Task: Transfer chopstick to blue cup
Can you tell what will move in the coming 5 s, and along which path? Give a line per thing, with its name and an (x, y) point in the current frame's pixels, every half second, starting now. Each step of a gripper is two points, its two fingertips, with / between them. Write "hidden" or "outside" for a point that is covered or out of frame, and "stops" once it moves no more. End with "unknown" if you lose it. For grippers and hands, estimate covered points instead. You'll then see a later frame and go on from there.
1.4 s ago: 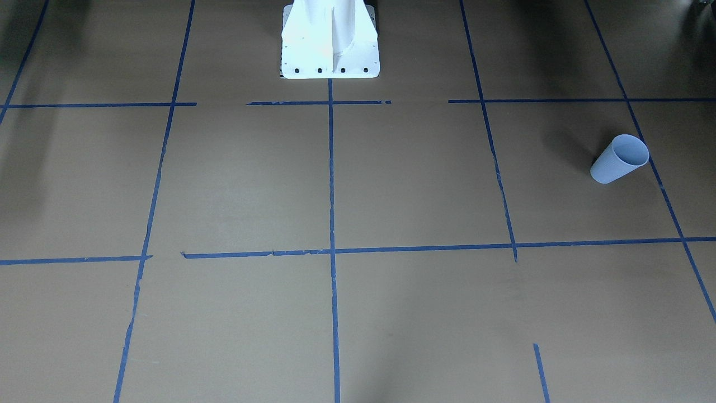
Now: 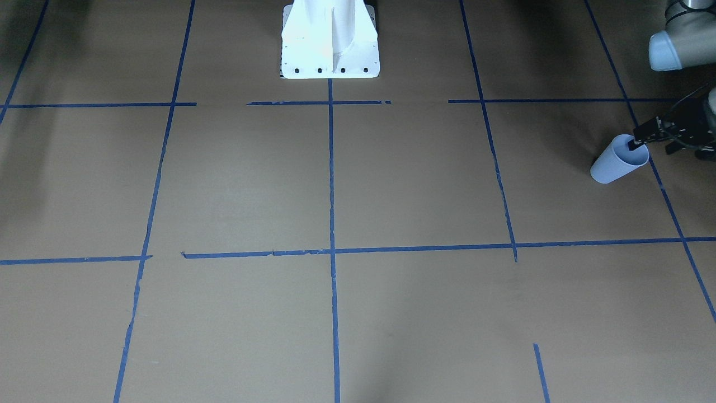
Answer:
blue cup: (619, 159) (579, 159) (538, 159) (464, 156) (354, 150) (331, 152) stops
robot's left gripper: (665, 151)/(631, 147) (646, 158)/(621, 155) (600, 165)/(598, 165) (444, 147)/(442, 147) (355, 144)/(353, 144) (347, 149)/(344, 149) (350, 142)/(332, 141) (368, 133)/(329, 130) (376, 131)/(337, 128) stops

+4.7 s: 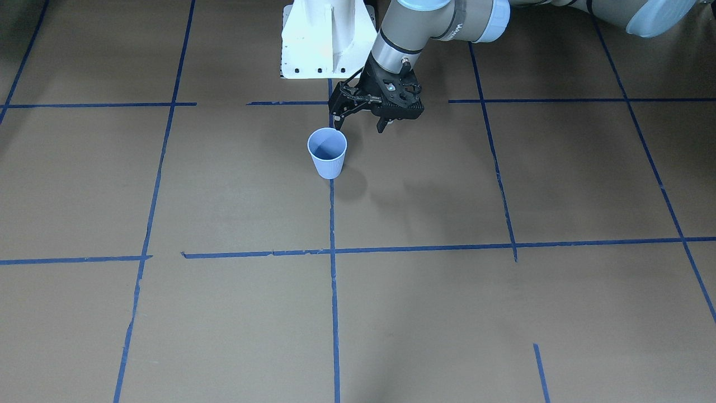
pink chopstick: hidden hidden hidden hidden hidden hidden hidden (290, 93) (313, 102) (321, 114) (329, 126)
robot's left gripper: (376, 131)/(337, 128) (377, 131)/(338, 129) (379, 132)/(340, 129) (379, 132)/(341, 130) (395, 126)/(356, 123) (416, 129)/(377, 126) (420, 132)/(382, 130) stops
robot's right gripper: outside outside outside outside outside (9, 35)/(5, 35) (191, 33)/(188, 32) (277, 60)/(274, 59) (302, 69)/(298, 68) (314, 89)/(309, 87) (321, 101)/(302, 94)

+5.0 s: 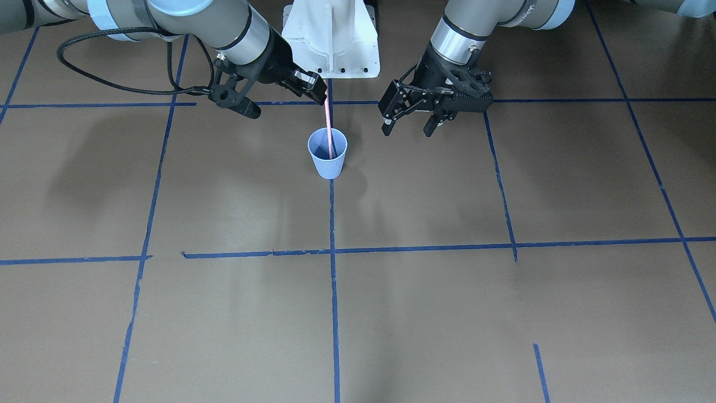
robot's left gripper: (423, 135)/(385, 134) (444, 135)/(407, 135) (512, 139)/(473, 138) (632, 135)/(589, 129) outside/(701, 134) outside outside outside outside stops
robot's right gripper: (320, 101)/(301, 94) (265, 113)/(231, 100) (131, 148)/(96, 139) outside outside outside outside outside outside outside outside

